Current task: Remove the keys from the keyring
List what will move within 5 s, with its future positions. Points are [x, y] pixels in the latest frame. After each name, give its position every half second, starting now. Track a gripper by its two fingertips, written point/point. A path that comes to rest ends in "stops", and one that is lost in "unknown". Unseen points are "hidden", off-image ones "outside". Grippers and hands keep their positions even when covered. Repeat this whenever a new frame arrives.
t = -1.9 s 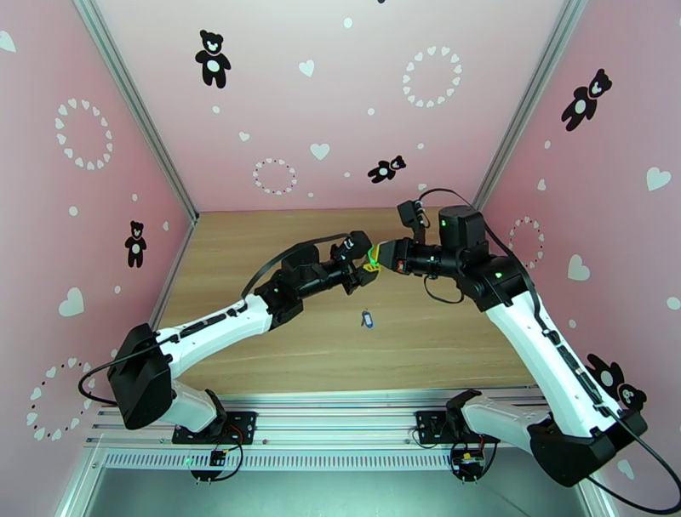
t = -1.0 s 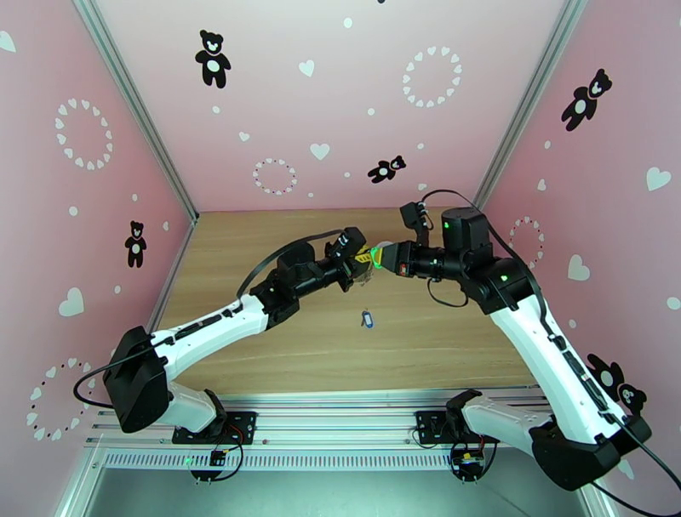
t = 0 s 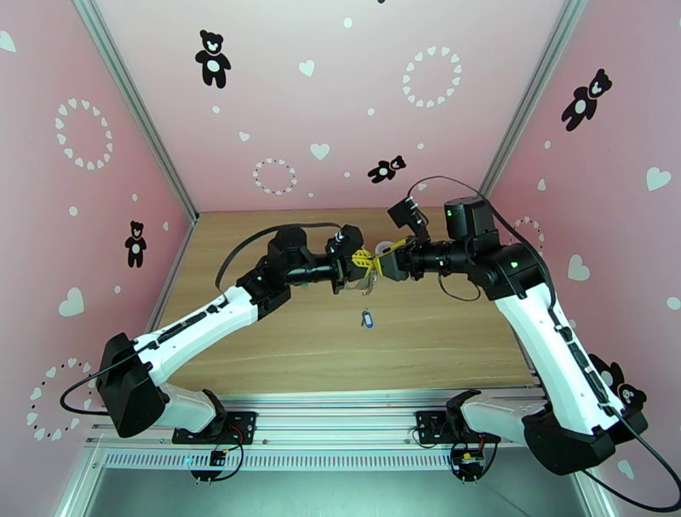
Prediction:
metal keyring plate with small rings: [359, 277] [360, 279] [361, 280] [361, 280] [361, 280] [361, 280] [361, 280] [359, 277] [368, 287] stops
left gripper: [375, 262]/[373, 265] [377, 266]/[376, 269] [378, 267]/[377, 270] [378, 267]/[377, 270] [378, 266]/[377, 269] [378, 266]/[377, 269] [378, 267]/[377, 270] [373, 259]/[375, 272] [358, 260]/[366, 281] [351, 262]/[361, 282] [354, 265]/[365, 281]

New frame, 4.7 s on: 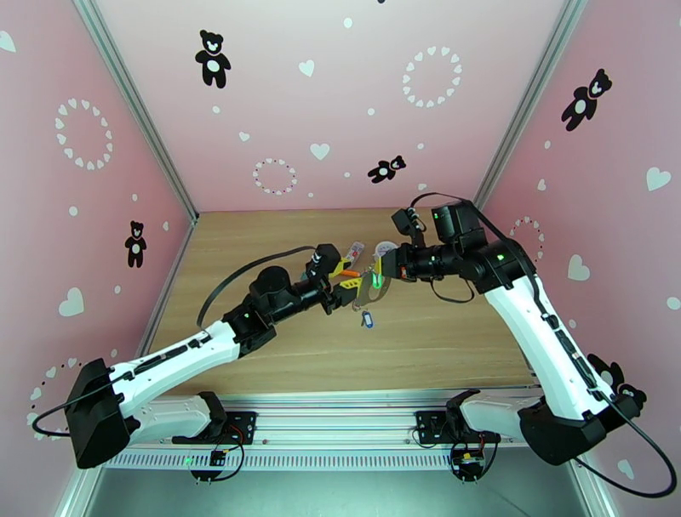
metal keyring plate with small rings: [371, 287] [371, 287] [369, 285] [362, 281] [362, 280] [365, 282] [365, 284] [363, 286] [356, 278] [360, 281] [360, 285]
key with green tag: [377, 277] [375, 278] [373, 279] [373, 280] [372, 277] [372, 271] [369, 270] [364, 270] stops
left gripper: [351, 261]/[362, 280] [356, 267]/[366, 281] [359, 270]/[368, 280] [359, 268]/[366, 275] [357, 267]/[363, 276] [352, 267]/[360, 279] [350, 263]/[359, 277] [351, 256]/[361, 271] stops
right gripper: [375, 264]/[375, 267] [373, 264]/[373, 268] [371, 265]/[371, 269] [371, 267]/[371, 270] [370, 263]/[370, 266] [369, 257]/[369, 260] [365, 255]/[365, 258] [360, 256]/[360, 260] stops

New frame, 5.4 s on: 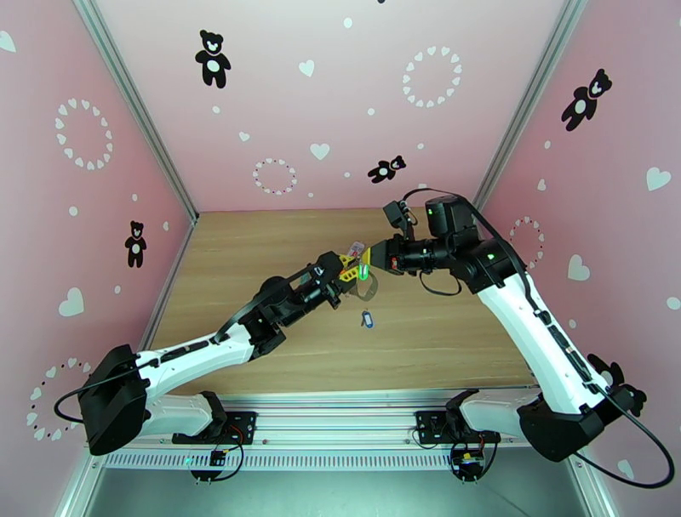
metal keyring plate with small rings: [362, 282] [363, 280] [365, 278] [361, 282] [356, 289] [354, 293] [352, 292] [352, 294] [350, 300] [347, 307] [342, 315]
key with green tag: [363, 269] [363, 270] [364, 270] [361, 274] [359, 279] [359, 283] [357, 282] [356, 284] [355, 289] [353, 294] [351, 299]
left gripper: [354, 258]/[360, 267] [356, 260]/[360, 266] [358, 261]/[360, 264] [356, 265]/[356, 268] [354, 270]/[353, 272] [352, 273]/[350, 275] [350, 271]/[349, 274] [350, 274]/[349, 276] [347, 280]/[346, 282] [346, 286]/[345, 288] [345, 292]/[343, 294]
right gripper: [360, 256]/[360, 260] [361, 257]/[361, 260] [362, 257]/[362, 261] [359, 262]/[359, 265] [356, 267]/[356, 270] [357, 271]/[356, 276] [361, 274]/[359, 286] [352, 275]/[351, 279] [350, 276]/[350, 281] [348, 283]/[349, 287] [346, 291]/[347, 294]

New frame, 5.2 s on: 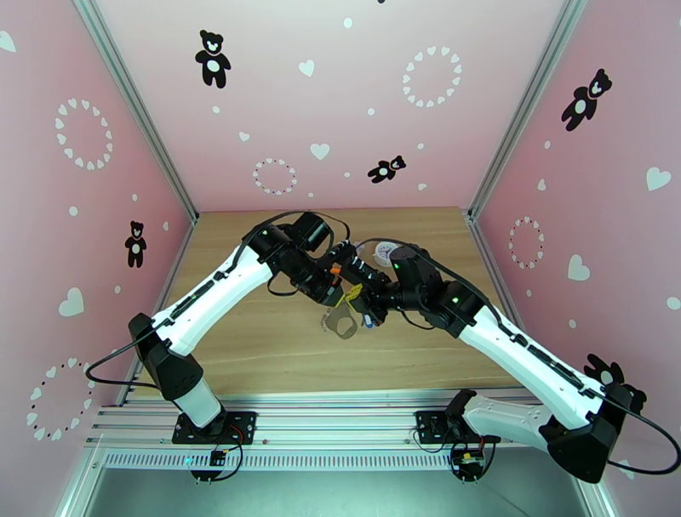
metal keyring plate with small rings: [340, 318] [350, 306] [349, 306] [347, 309] [351, 305] [356, 303] [354, 299] [353, 297] [353, 297] [352, 299] [352, 303]
key with green tag: [350, 301] hidden hidden hidden hidden [350, 281] [348, 278] [346, 278] [347, 280] stops
left gripper: [345, 295]/[343, 297] [336, 291]/[339, 302] [331, 286]/[339, 305] [342, 280]/[348, 300] [346, 281]/[349, 295] [347, 282]/[347, 290] [347, 281]/[346, 285] [345, 282]/[344, 286] [345, 284]/[344, 288] stops
right gripper: [345, 294]/[346, 297] [347, 290]/[348, 294] [350, 285]/[350, 289] [351, 283]/[351, 286] [351, 280]/[351, 284] [351, 279]/[351, 282] [349, 281]/[349, 289] [355, 271]/[351, 283] [354, 264]/[350, 277] [346, 268]/[343, 279] [347, 274]/[344, 284]

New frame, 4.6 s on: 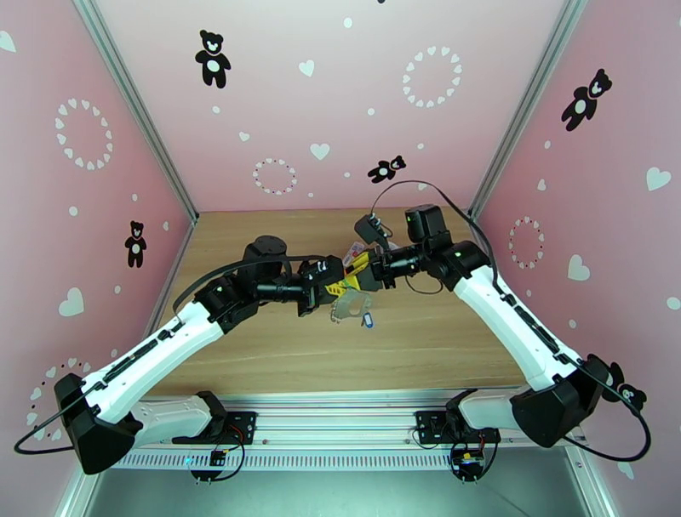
metal keyring plate with small rings: [351, 301] [352, 304] [352, 305] [351, 310] [349, 310] [348, 301] [343, 293] [350, 289] [353, 288] [346, 287] [347, 288]
left gripper: [345, 288]/[344, 291] [346, 289]/[345, 292] [346, 289]/[345, 293] [344, 284]/[345, 293] [334, 272]/[338, 287] [333, 263]/[338, 278] [338, 259]/[343, 271] [343, 259]/[346, 268] stops
right gripper: [346, 270]/[343, 280] [347, 275]/[344, 285] [346, 276]/[345, 284] [345, 280]/[345, 284] [345, 278]/[345, 281] [346, 268]/[346, 271] [347, 260]/[347, 263] stops

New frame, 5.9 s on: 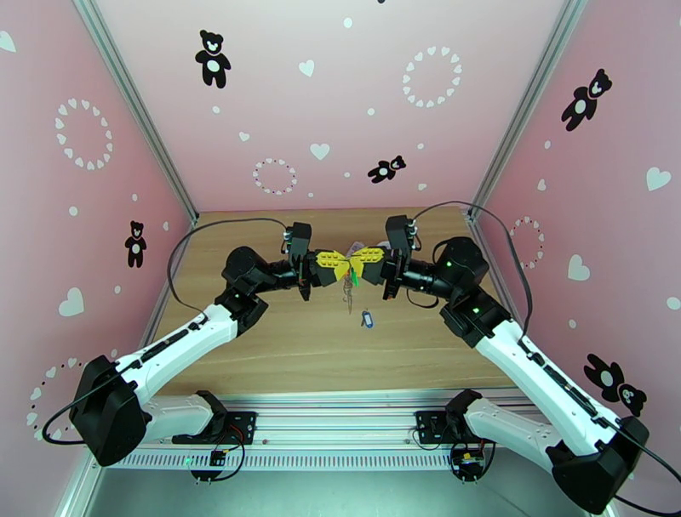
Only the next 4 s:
right gripper: [349, 258]/[349, 262] [359, 254]/[353, 267] [358, 256]/[352, 268] [353, 262]/[349, 270] [352, 268]/[349, 274] stops

